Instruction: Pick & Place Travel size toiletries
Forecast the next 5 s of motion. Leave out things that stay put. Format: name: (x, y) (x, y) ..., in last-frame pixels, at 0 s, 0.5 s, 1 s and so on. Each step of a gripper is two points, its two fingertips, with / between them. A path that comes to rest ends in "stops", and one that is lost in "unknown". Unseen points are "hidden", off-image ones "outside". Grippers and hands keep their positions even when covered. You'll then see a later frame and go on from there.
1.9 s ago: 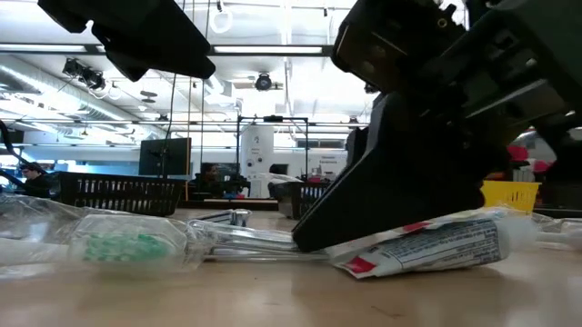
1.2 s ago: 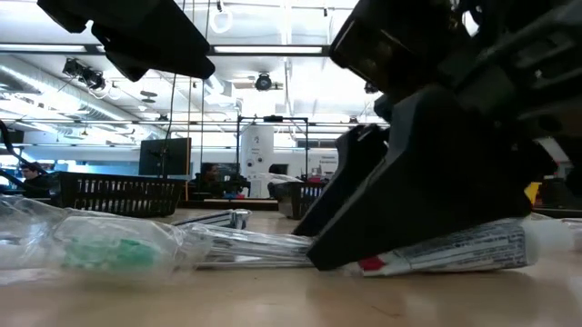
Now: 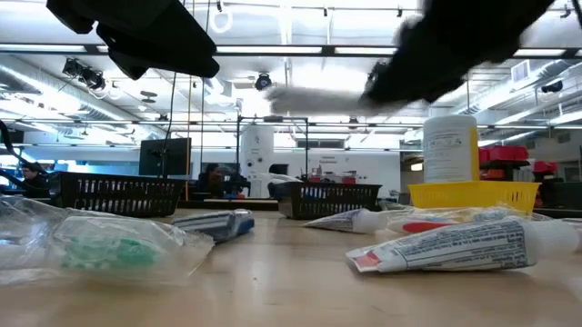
robot's left gripper: (216, 70)/(213, 55) (214, 71)/(211, 55) (214, 71)/(211, 54) (212, 71)/(210, 54) (213, 71)/(211, 54) (213, 71)/(211, 53) (214, 71)/(214, 52) (215, 72)/(215, 52) (220, 73)/(221, 50) (216, 76)/(214, 50) (246, 84)/(249, 65)
robot's right gripper: (385, 97)/(381, 103) outside outside outside outside outside/(557, 63) outside/(493, 17) outside/(467, 43) (450, 81)/(417, 108) (400, 108)/(380, 124) (370, 117)/(362, 131)

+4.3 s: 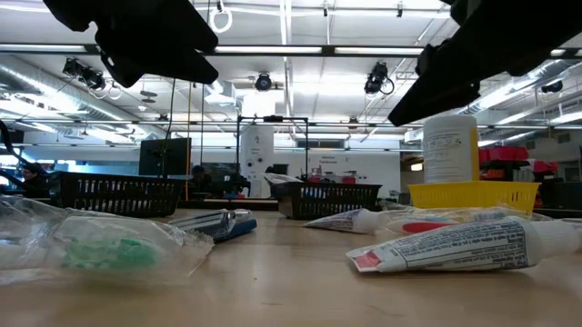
robot's left gripper: (215, 76)/(215, 48) (230, 86)/(233, 63) (261, 78)/(263, 63) (221, 101)/(218, 81) (76, 139)/(59, 119) outside outside outside outside outside (51, 229)/(55, 229)
robot's right gripper: (416, 97)/(392, 121) (373, 117)/(363, 130) (367, 116)/(364, 132) (367, 116)/(364, 132) (371, 115)/(367, 136) (375, 115)/(369, 134) (370, 115)/(364, 134) stops

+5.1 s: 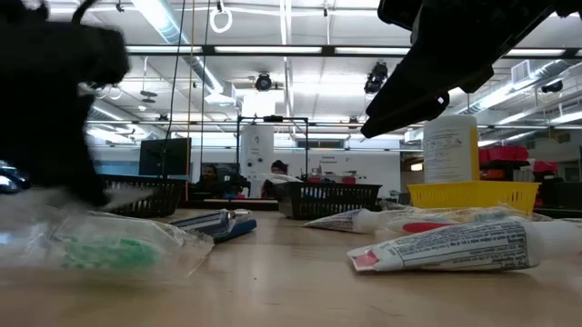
small white tube: (84, 200) (118, 127) (146, 130) (135, 151) (122, 181) (120, 199) hidden hidden hidden hidden hidden
wrapped red toothbrush: (436, 224) (436, 224) (436, 224) (436, 224) (436, 224) (436, 224) (436, 224) (436, 224) (436, 224) (436, 224) (406, 158)
robot's left gripper: (94, 203)/(101, 200) (142, 130)/(151, 134) (154, 133)/(159, 139) (145, 155)/(149, 159) (128, 191)/(132, 193) (130, 190)/(139, 194) (160, 165)/(169, 166) (207, 110)/(214, 98) (204, 84)/(207, 69) stops
robot's right gripper: (371, 117)/(365, 133) (372, 116)/(365, 134) (371, 117)/(365, 133) (389, 131)/(384, 148) (384, 127)/(379, 148) (386, 131)/(380, 150) (391, 134)/(383, 156) (420, 185)/(416, 188) (434, 226)/(430, 220) (438, 241)/(435, 236) (433, 231)/(433, 231)

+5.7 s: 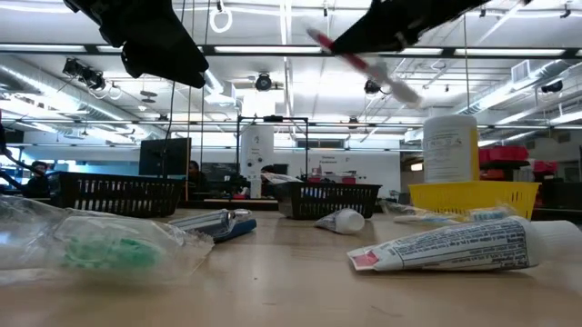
wrapped red toothbrush: (363, 65) (338, 114) (314, 163) (312, 179) stops
robot's left gripper: (205, 83)/(207, 69) (205, 83)/(207, 69) (205, 83)/(207, 69) (205, 83)/(207, 69) (205, 83)/(207, 69) (204, 84)/(207, 70) (200, 87)/(206, 67) (234, 139)/(245, 114) (229, 206)/(246, 203) (230, 217)/(255, 213) (224, 236)/(241, 239)
robot's right gripper: (330, 53)/(330, 53) (296, 128)/(297, 128) (293, 166)/(294, 166) (301, 184)/(306, 182) (317, 127)/(321, 129) (394, 119)/(385, 131) (429, 106)/(411, 124) (423, 120)/(404, 135) (415, 113)/(400, 129) stops

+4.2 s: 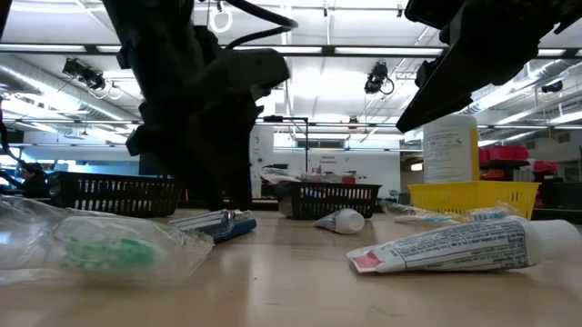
blue disposable razor: (218, 226) (212, 228) (206, 227) (220, 228) (260, 216) (296, 195) (303, 187) (304, 185) (306, 182) (307, 181) (351, 145)
robot's left gripper: (222, 212)/(246, 209) (233, 232)/(256, 233) (227, 236)/(236, 239) (248, 235)/(250, 236) (299, 216)/(302, 215) (338, 188)/(341, 187) (349, 178)/(352, 176) (350, 177)/(353, 175) (351, 177)/(354, 175) (347, 178)/(358, 172) (270, 88)/(276, 75)
robot's right gripper: (415, 113)/(400, 128) (415, 111)/(399, 128) (414, 112)/(400, 127) (387, 99)/(372, 118) (360, 167)/(351, 174) (365, 183)/(353, 189) (365, 183)/(357, 186) (366, 184)/(363, 186) (367, 184)/(363, 186) (367, 185)/(363, 186) (392, 144)/(391, 145)

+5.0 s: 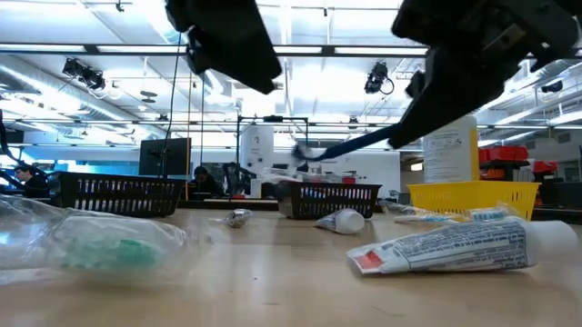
blue disposable razor: (351, 145) (435, 160) (475, 176) (484, 193) hidden hidden hidden hidden hidden hidden hidden
robot's left gripper: (270, 88)/(276, 75) (265, 85)/(274, 72) (272, 79)/(283, 63) (270, 79)/(279, 62) (266, 77)/(273, 60) (246, 55)/(245, 34) (245, 79)/(241, 62) (261, 126)/(259, 122) (272, 138)/(269, 137) (277, 135)/(274, 132) (294, 112)/(289, 98)
robot's right gripper: (392, 144)/(391, 145) (468, 131)/(471, 130) (496, 183)/(499, 182) (489, 187)/(498, 182) (422, 137)/(433, 139) (383, 49)/(378, 69) (408, 62)/(393, 93) (406, 79)/(391, 103) (406, 79)/(390, 102) (407, 105)/(394, 125) (450, 130)/(415, 150)

